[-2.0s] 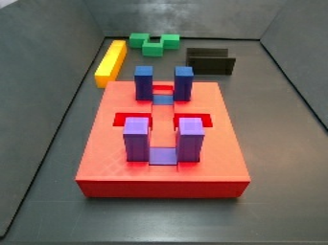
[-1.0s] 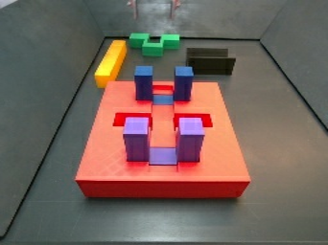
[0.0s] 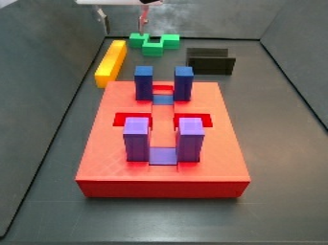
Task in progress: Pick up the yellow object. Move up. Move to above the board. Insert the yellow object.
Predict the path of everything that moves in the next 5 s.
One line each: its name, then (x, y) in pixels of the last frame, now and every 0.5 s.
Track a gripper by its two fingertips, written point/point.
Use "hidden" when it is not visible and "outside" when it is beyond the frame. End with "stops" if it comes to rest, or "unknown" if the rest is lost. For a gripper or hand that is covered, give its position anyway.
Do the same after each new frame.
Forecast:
yellow bar: (111, 63) (111, 63) (111, 63) (111, 63) (111, 63) (111, 63) (110, 63) (111, 63) (110, 64) (108, 55) (97, 25)
gripper: (140, 33)/(108, 32) (127, 39)/(96, 38) (125, 47)/(95, 45) (125, 55)/(95, 53) (128, 58)/(98, 56) (127, 63)/(98, 60) (118, 63)/(105, 62) (119, 63)/(106, 62) (118, 63)/(105, 62) (118, 56)/(104, 55) (110, 12)/(94, 11)

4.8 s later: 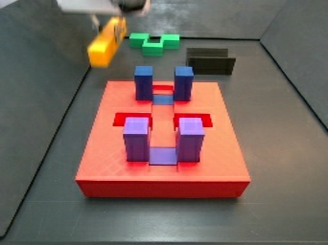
yellow bar: (107, 42) (82, 1) hidden hidden hidden hidden hidden (188, 43) (183, 74) (169, 89) (163, 95)
gripper: (116, 40)/(102, 39) outside outside outside outside outside outside (200, 31)/(169, 30) (197, 65)/(170, 63) (178, 79)/(152, 77) (175, 86)/(150, 83)

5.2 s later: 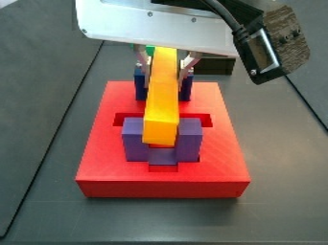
yellow bar: (162, 96) (165, 95) (164, 97) (160, 102) (160, 105) (169, 109) (169, 113) (168, 116) (167, 123) (166, 125) (166, 128)
gripper: (174, 86)/(150, 83) (176, 85)/(151, 83) (175, 86)/(150, 83) (172, 90)/(146, 88) (172, 92)/(146, 89) (180, 95)/(155, 93) (179, 97)/(155, 95) (176, 104)/(153, 102) (175, 110)/(153, 109) (174, 112)/(152, 110) (175, 118)/(153, 116)

